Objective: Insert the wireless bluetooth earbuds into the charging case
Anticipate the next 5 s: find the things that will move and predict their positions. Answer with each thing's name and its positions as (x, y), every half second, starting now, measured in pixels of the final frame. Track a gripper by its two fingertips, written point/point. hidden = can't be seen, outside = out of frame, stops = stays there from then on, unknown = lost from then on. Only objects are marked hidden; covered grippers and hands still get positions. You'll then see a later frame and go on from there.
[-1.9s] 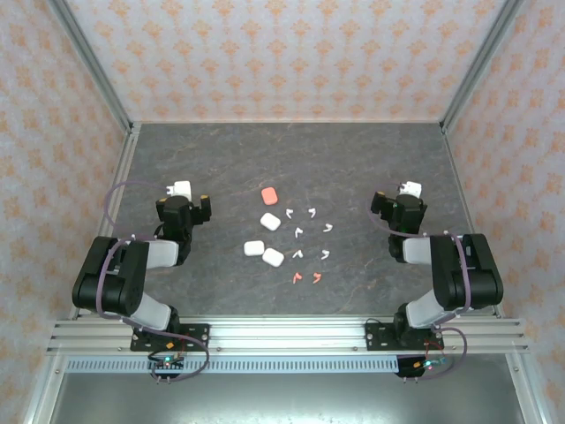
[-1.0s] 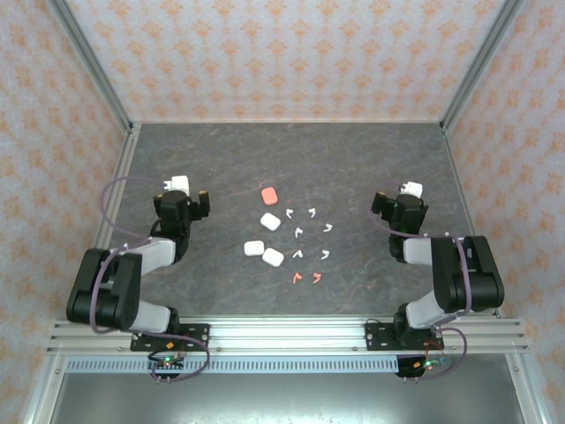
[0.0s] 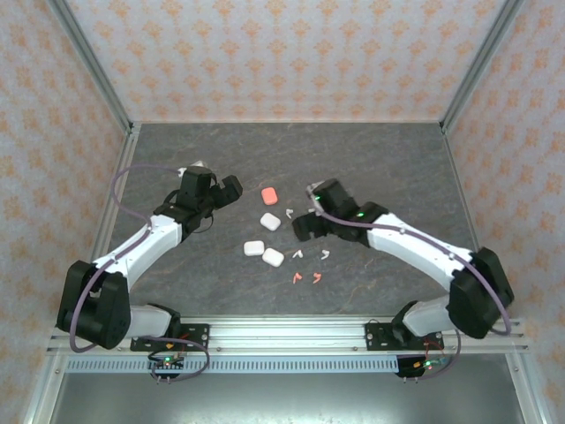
white charging case: (273, 257) hidden hidden hidden hidden (290, 186) (289, 187) (289, 187) (286, 184) (286, 184) (291, 183)
robot's left gripper: (208, 197)/(234, 184) (200, 197)/(224, 180) (193, 202)/(217, 184) (191, 198)/(217, 183) (211, 166)/(236, 158) (256, 173)/(274, 176) (277, 190)/(291, 194) (285, 194)/(291, 196) (285, 187)/(288, 189) (281, 187)/(283, 191) (291, 183)/(294, 188)
robot's right gripper: (300, 225)/(328, 214) (269, 264)/(287, 245) (270, 267)/(283, 252) (275, 261)/(282, 252) (285, 213)/(293, 204) (291, 196)/(300, 185) (289, 196)/(297, 185) (289, 198)/(296, 187) (293, 200)/(307, 181) (309, 192)/(329, 173) (301, 189)/(316, 174)

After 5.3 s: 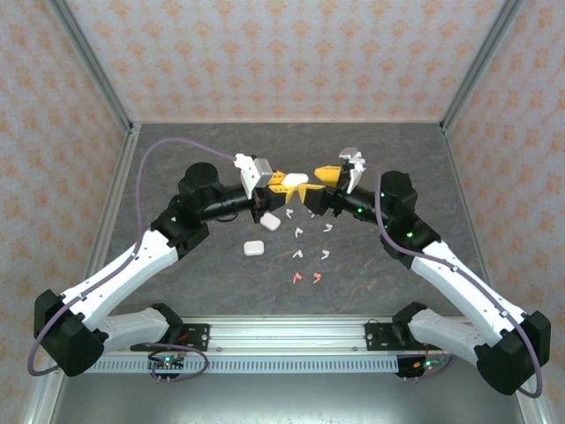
white charging case: (294, 182) (294, 183) (290, 183) (288, 184) (287, 186) (286, 187) (286, 187) (285, 191) (291, 189) (297, 190) (301, 192)
white earbud: (328, 228) (328, 228) (328, 228) hidden hidden hidden hidden hidden hidden hidden (313, 182)
robot's left gripper: (291, 182)/(294, 187) (292, 186)/(294, 191) (286, 184)/(289, 189) (283, 188)/(286, 193) (283, 189)/(286, 194) (283, 190)/(285, 195) (282, 190)/(285, 195) (282, 194)/(285, 199) (288, 191)/(291, 195) (296, 195)/(299, 199) (299, 195)/(301, 199)
robot's right gripper: (301, 185)/(316, 172) (306, 169)/(322, 157) (315, 176)/(335, 166) (324, 196)/(343, 195) (328, 221)/(341, 221) (326, 225)/(336, 225) (327, 225)/(334, 225) (330, 214)/(335, 214) (336, 183)/(342, 181) (322, 178)/(326, 174) (313, 183)/(316, 179)

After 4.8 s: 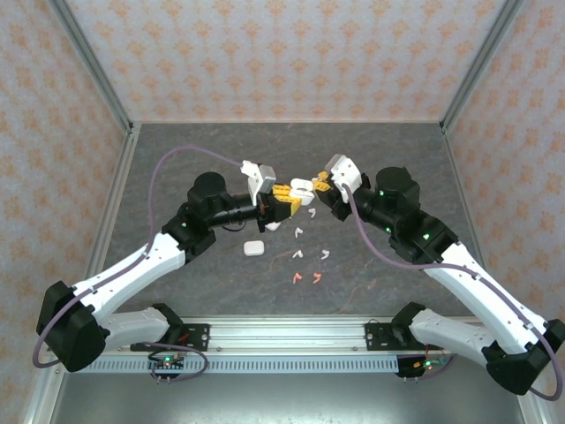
white charging case: (301, 192) (302, 192) (302, 192) (303, 193) (304, 194) (304, 194) (305, 193) (293, 178) (280, 172) stops
white earbud: (315, 180) (309, 184) (309, 185) (309, 188) (309, 191) (306, 194) (307, 197) (298, 181) (287, 174) stops
robot's left gripper: (298, 195)/(300, 200) (299, 194)/(301, 199) (300, 194)/(302, 198) (300, 196)/(302, 200) (301, 197)/(303, 201) (301, 197)/(303, 201) (301, 194)/(303, 199) (294, 183)/(297, 188) (272, 175)/(276, 180) stops
robot's right gripper: (316, 181)/(320, 176) (312, 184)/(315, 179) (313, 185)/(316, 181) (312, 190)/(316, 185) (312, 192)/(316, 186) (309, 196)/(314, 188) (309, 197)/(321, 181) (325, 178)/(354, 161) (315, 207)/(336, 206) (292, 224)/(305, 221) (289, 228)/(299, 226)

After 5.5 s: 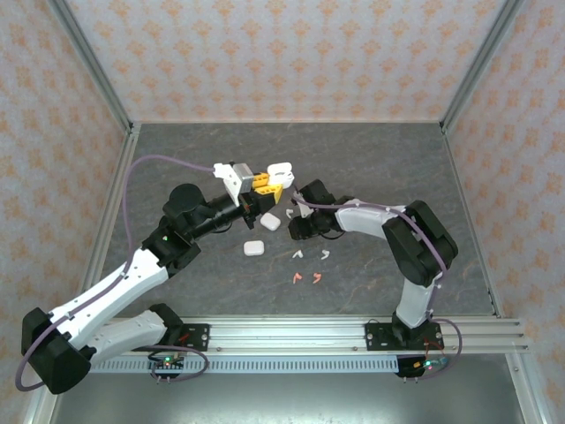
white charging case: (281, 176) (281, 176) (282, 177) (285, 176) (291, 175) (294, 176) stops
white earbud: (287, 178) (287, 178) (288, 178) (291, 178) (297, 178) (300, 179) (300, 179) hidden hidden (303, 180) (303, 180)
white earbud: hidden hidden (300, 228) (318, 191) (321, 166) (304, 167) (295, 171) (292, 175) stops
robot's left gripper: (277, 180)/(281, 185) (278, 180)/(282, 185) (278, 181)/(282, 185) (281, 181)/(284, 185) (288, 178)/(291, 182) (292, 179)/(295, 184) stops
robot's right gripper: (293, 233)/(302, 230) (295, 232)/(301, 230) (301, 228)/(304, 227) (323, 185)/(326, 184) (326, 164)/(329, 161) (307, 165)/(310, 162) (297, 169)/(300, 165) (296, 176)/(298, 173) (293, 181)/(302, 167) (315, 157)/(337, 139) (307, 168)/(323, 157)

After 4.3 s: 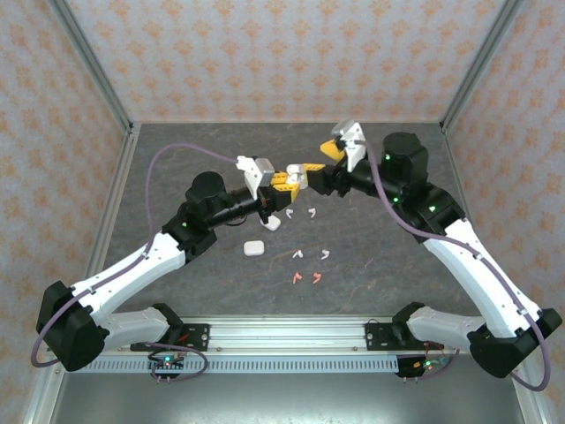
white charging case: (298, 178) (297, 178) (296, 178) (295, 178) (296, 179) (295, 181) (291, 178) (267, 167) (243, 159) (247, 165) (250, 171)
robot's left gripper: (295, 180)/(298, 185) (294, 181)/(297, 185) (292, 181)/(295, 186) (292, 182)/(295, 186) (293, 181)/(295, 186) (293, 182)/(295, 186) (289, 179)/(292, 183) (255, 159)/(259, 160) (243, 163)/(246, 163) (250, 174)/(253, 174) (245, 176)/(255, 174)
robot's right gripper: (304, 167)/(321, 149) (310, 164)/(330, 150) (302, 170)/(315, 162) (294, 185)/(301, 174) (296, 187)/(303, 173) (300, 184)/(307, 165) (301, 181)/(311, 163) (306, 186)/(320, 170) (308, 187)/(326, 176) (311, 187)/(331, 178) (313, 188)/(334, 180)

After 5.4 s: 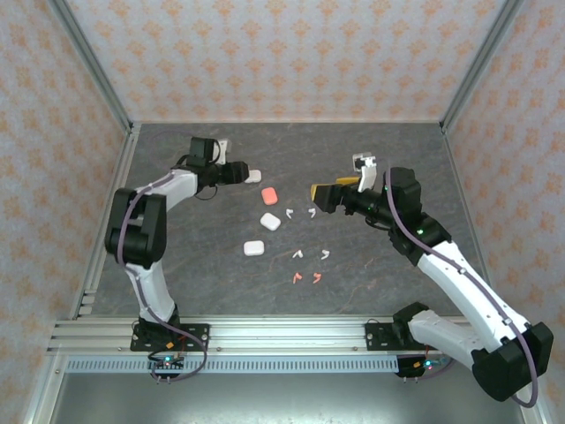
white charging case: (270, 222) (270, 222) (270, 222) (270, 222) (270, 222) hidden hidden hidden hidden (278, 186) (285, 178)
robot's left gripper: (230, 173)/(246, 172) (196, 163)/(221, 164) (172, 163)/(204, 161) (179, 164)/(210, 164) (178, 167)/(209, 167) (177, 169)/(209, 168) (177, 169)/(209, 169) (177, 169)/(209, 169) (183, 161)/(213, 163) (219, 148)/(236, 154) (274, 172)/(283, 180)
robot's right gripper: (314, 187)/(337, 182) (312, 190)/(336, 189) (298, 206)/(324, 201) (278, 218)/(301, 206) (266, 224)/(283, 212) (262, 225)/(276, 213) (265, 229)/(279, 218) (270, 230)/(280, 222) (275, 220)/(283, 213) (284, 192)/(292, 182) (292, 186)/(300, 173)

